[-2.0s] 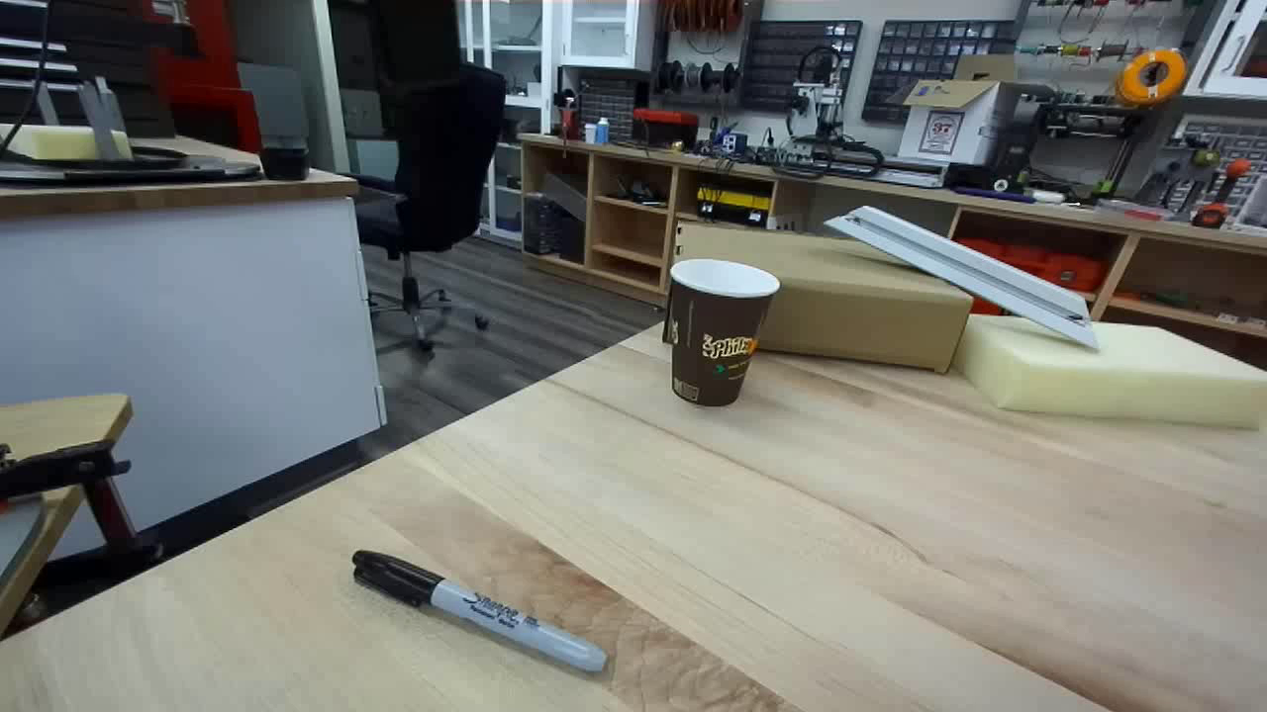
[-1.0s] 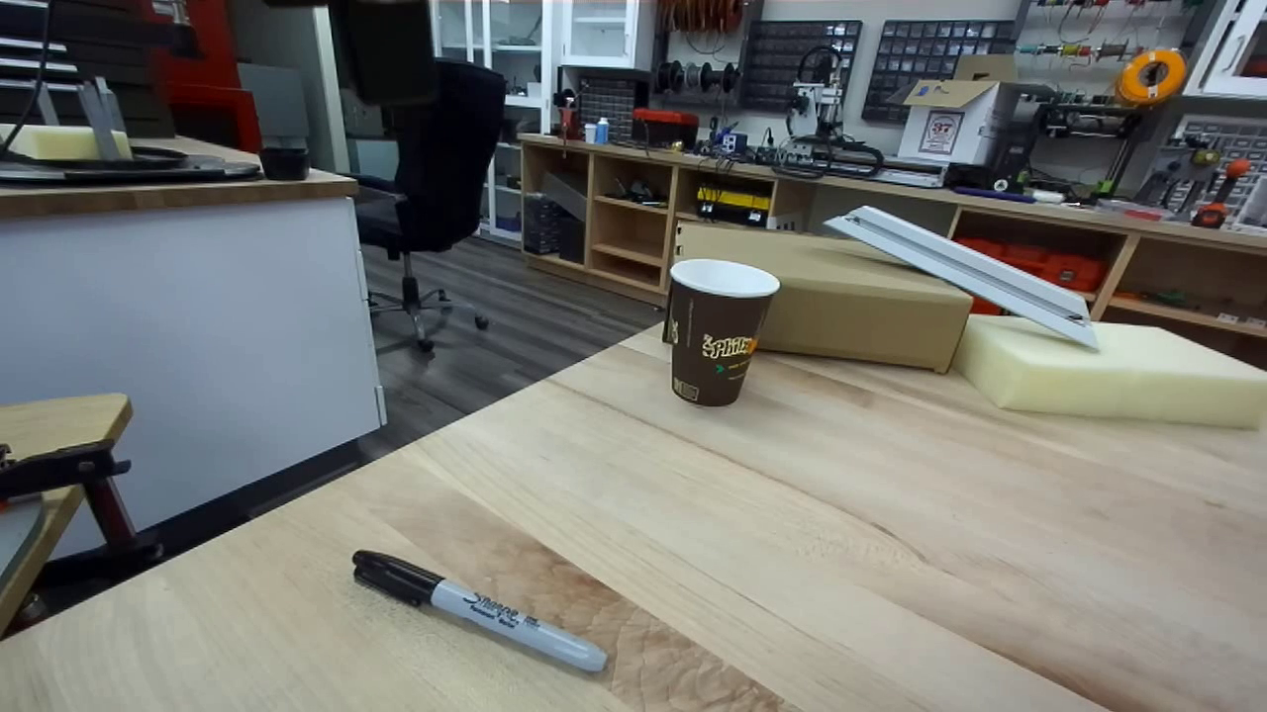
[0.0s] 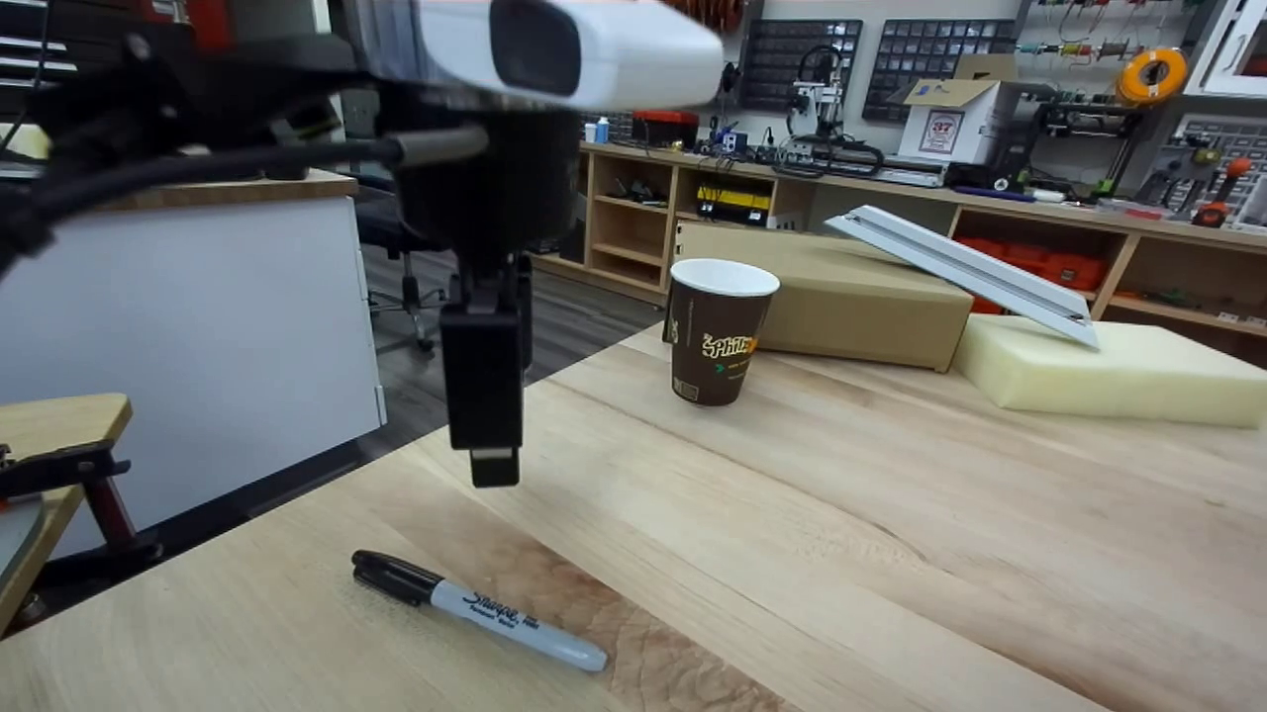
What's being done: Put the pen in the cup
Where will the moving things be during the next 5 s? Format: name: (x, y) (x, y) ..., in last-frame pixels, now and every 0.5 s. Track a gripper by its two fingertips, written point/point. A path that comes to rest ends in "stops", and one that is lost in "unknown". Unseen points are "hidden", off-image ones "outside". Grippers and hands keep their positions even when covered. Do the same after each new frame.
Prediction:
gray marker pen with black cap: (479, 611) (479, 611) (479, 611) (479, 611) (479, 611) (479, 611) (480, 608) (480, 602) (461, 593) (426, 528) (467, 408)
black two-finger gripper: (495, 479)/(511, 360) (468, 480)/(516, 375) (441, 481)/(521, 390) (420, 538)/(530, 408) (456, 608)/(553, 451) (472, 682)/(559, 514) (499, 674)/(547, 583) (529, 640)/(543, 612) (511, 630)/(523, 603) (478, 558)/(490, 536) (521, 424)/(528, 409)

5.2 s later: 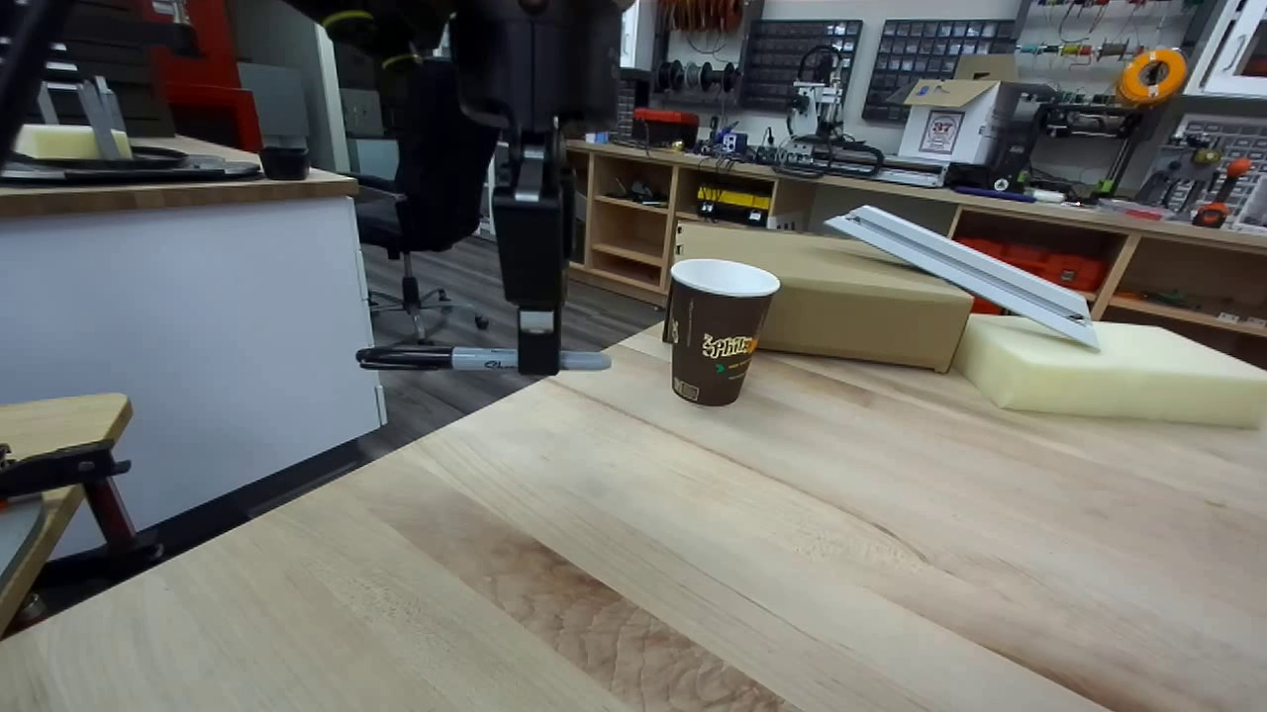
gray marker pen with black cap: (483, 360) (519, 325) (555, 289) (592, 261) (633, 257) (663, 242) (670, 229) (683, 217) (696, 207) (719, 206) (744, 217)
black two-finger gripper: (538, 370)/(542, 358) (576, 332)/(576, 321) (613, 294)/(610, 283) (651, 262)/(644, 252) (689, 257)/(679, 247) (714, 243)/(702, 235) (718, 231)/(706, 224) (728, 219)/(714, 213) (738, 207)/(725, 202) (758, 201)/(744, 198) (781, 208)/(767, 205)

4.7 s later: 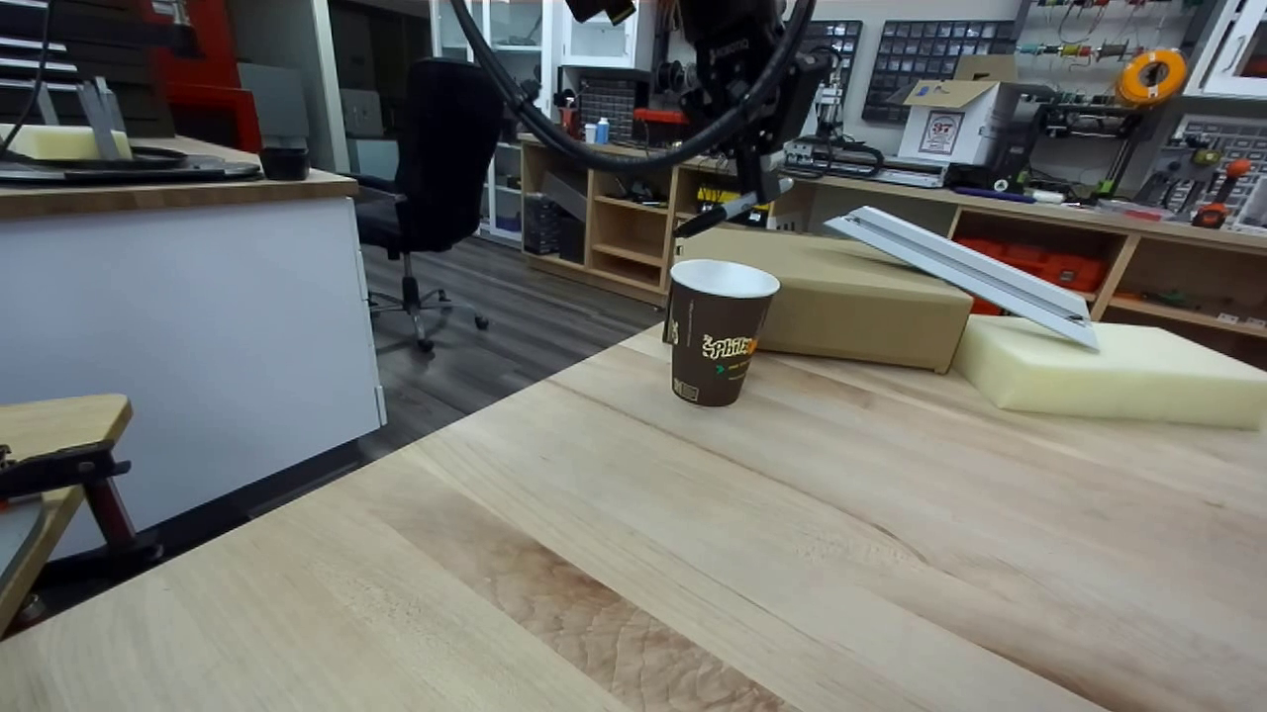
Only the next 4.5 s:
gray marker pen with black cap: (732, 208) (754, 225) (776, 243) (770, 241) (757, 242) (749, 244) (762, 247) (775, 248) (780, 243) (713, 308)
black two-finger gripper: (768, 200)/(754, 198) (793, 215)/(778, 211) (818, 229)/(802, 223) (811, 227)/(795, 223) (795, 228)/(780, 224) (784, 232)/(770, 228) (795, 238)/(781, 233) (807, 240)/(793, 234) (812, 233)/(798, 229) (834, 222)/(770, 211)

